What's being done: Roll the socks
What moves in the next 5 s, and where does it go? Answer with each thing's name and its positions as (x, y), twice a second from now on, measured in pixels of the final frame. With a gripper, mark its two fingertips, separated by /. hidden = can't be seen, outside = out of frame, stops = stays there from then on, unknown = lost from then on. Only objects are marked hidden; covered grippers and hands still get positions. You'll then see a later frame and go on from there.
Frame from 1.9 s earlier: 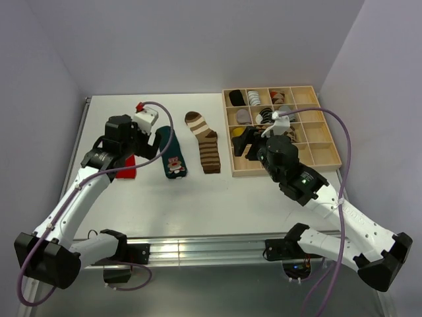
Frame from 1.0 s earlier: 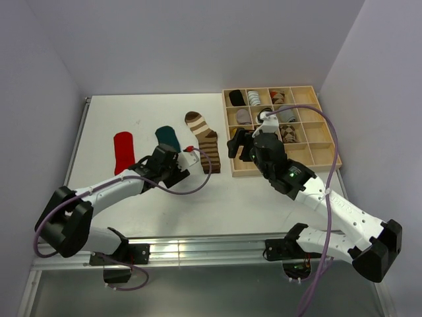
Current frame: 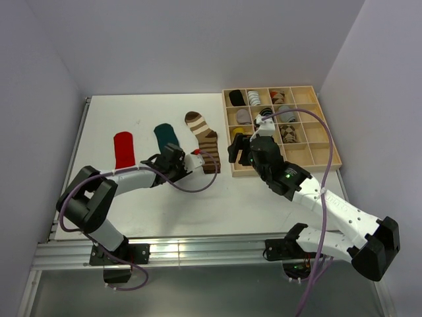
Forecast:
dark green bear sock: (169, 150) (170, 158) (171, 165) (171, 173) (171, 173) (171, 173) (171, 173) (174, 177) (175, 176) (175, 173) (175, 171)
robot's left gripper: (174, 168)/(178, 174) (179, 179)/(179, 180) (175, 188)/(175, 188) (172, 195)/(172, 195) (172, 195)/(172, 195) (172, 195)/(172, 195) (171, 195)/(172, 195) (172, 188)/(173, 191) (161, 170)/(164, 174) (156, 167)/(162, 176) (168, 184)/(172, 197)
robot's right gripper: (229, 147)/(247, 148) (220, 157)/(234, 153) (197, 189)/(206, 179) (178, 197)/(186, 186) (175, 201)/(183, 189) (177, 196)/(184, 186) (177, 195)/(179, 192) (179, 196)/(179, 196) (178, 199)/(178, 199) (183, 194)/(183, 194) (183, 192)/(183, 192)

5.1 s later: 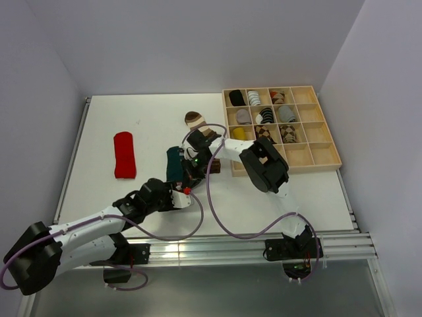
dark green bear sock: (175, 170) (176, 170) (176, 170) (175, 171) (174, 175) (173, 184) (173, 185) (174, 184) (175, 184) (178, 180) (180, 177)
robot's left gripper: (170, 185)/(173, 197) (175, 187)/(176, 197) (179, 194)/(179, 194) (178, 193)/(178, 194) (174, 189)/(175, 189) (170, 201)/(170, 201) (170, 201)/(170, 201) (170, 200)/(170, 200) (168, 180)/(169, 182) (159, 169)/(163, 175) (171, 185)/(174, 198)
robot's right gripper: (184, 192)/(184, 192) (185, 191)/(185, 191) (186, 191)/(187, 191) (195, 172)/(202, 172) (206, 174)/(213, 172) (182, 195)/(188, 187) (170, 204)/(176, 194) (174, 202)/(175, 200) (176, 200)/(176, 199) (180, 193)/(181, 193) (185, 191)/(185, 191)

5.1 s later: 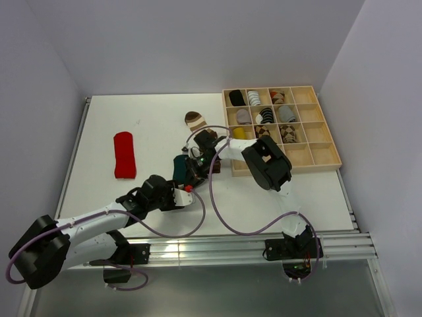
dark green bear sock: (181, 176) (181, 176) (183, 176) (185, 180) (184, 183) (181, 188) (178, 193) (176, 194) (175, 195) (175, 199) (172, 198)
robot's left gripper: (173, 185)/(176, 198) (179, 186)/(181, 199) (184, 192)/(184, 192) (184, 193)/(184, 193) (182, 198)/(182, 198) (182, 201)/(182, 201) (177, 205)/(177, 205) (175, 206)/(175, 206) (172, 199)/(173, 200) (168, 177)/(169, 178) (143, 140)/(148, 141)
robot's right gripper: (185, 191)/(185, 191) (185, 191)/(186, 191) (186, 190)/(188, 191) (194, 175)/(203, 175) (214, 177)/(224, 176) (191, 200)/(199, 191) (177, 215)/(182, 202) (178, 210)/(180, 203) (177, 206)/(177, 206) (179, 212)/(179, 212) (177, 207)/(178, 207)

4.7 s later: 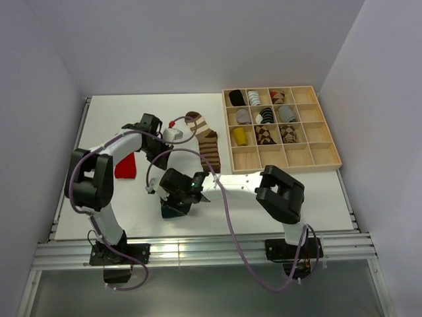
dark green bear sock: (175, 201) (171, 197) (169, 193) (168, 191) (167, 190) (169, 188) (171, 185) (180, 183) (179, 187) (177, 195) (174, 202)
robot's left gripper: (165, 168)/(166, 168) (127, 137)/(132, 138) (133, 152)/(141, 159) (162, 193)/(164, 205) (166, 198)/(167, 210) (167, 191)/(169, 203) (170, 191)/(170, 194) (177, 193)/(177, 194) (178, 193)/(178, 193) (179, 196)/(179, 196) (175, 205)/(175, 205)
robot's right gripper: (178, 212)/(178, 211) (176, 206)/(176, 206) (173, 202)/(173, 202) (172, 201)/(172, 201) (172, 200)/(172, 200) (172, 196)/(173, 196) (173, 194)/(174, 194) (184, 188)/(190, 187) (204, 162)/(213, 162) (207, 178)/(217, 173) (179, 209)/(185, 197)

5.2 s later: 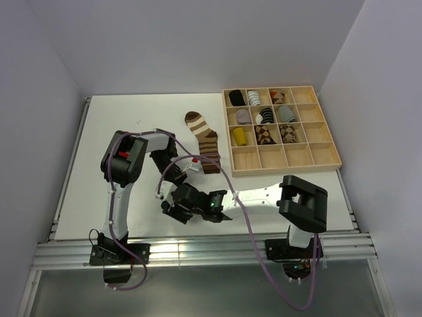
dark green bear sock: (173, 204) (172, 201) (173, 195) (172, 193) (171, 192) (172, 190) (172, 190) hidden hidden hidden (181, 187)
robot's left gripper: (175, 205)/(175, 205) (174, 204)/(174, 204) (174, 191)/(175, 191) (158, 167)/(160, 168) (139, 153)/(145, 158) (158, 178)/(161, 189) (168, 189)/(169, 201) (171, 185)/(172, 196) (175, 189)/(175, 190) stops
robot's right gripper: (175, 213)/(180, 201) (175, 207)/(177, 202) (176, 200)/(177, 198) (175, 198)/(176, 196) (175, 194)/(176, 193) (175, 192)/(176, 191) (175, 192)/(176, 191) (177, 190)/(179, 190) (179, 189)/(182, 188) (198, 169)/(207, 167) (224, 161)/(234, 159)

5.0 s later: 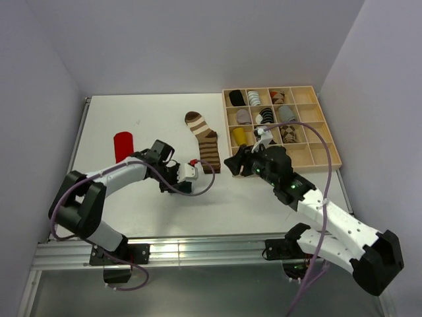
dark green bear sock: (181, 187) hidden hidden hidden hidden (177, 196) (197, 172) (250, 138) (280, 150) (297, 160) (295, 160)
robot's left gripper: (178, 189)/(178, 189) (181, 188)/(181, 189) (181, 195)/(181, 196) (179, 202)/(179, 203) (178, 203)/(178, 204) (178, 194)/(178, 196) (171, 169)/(171, 171) (163, 142)/(165, 144) stops
robot's right gripper: (224, 161)/(234, 158) (190, 198)/(198, 187) (179, 202)/(185, 188) (182, 207)/(187, 193) (184, 204)/(184, 202) (184, 199)/(185, 196) (199, 182)/(202, 179) (252, 145)/(256, 144) (296, 149)/(300, 149) (297, 161)/(300, 162) (294, 162)/(298, 163)

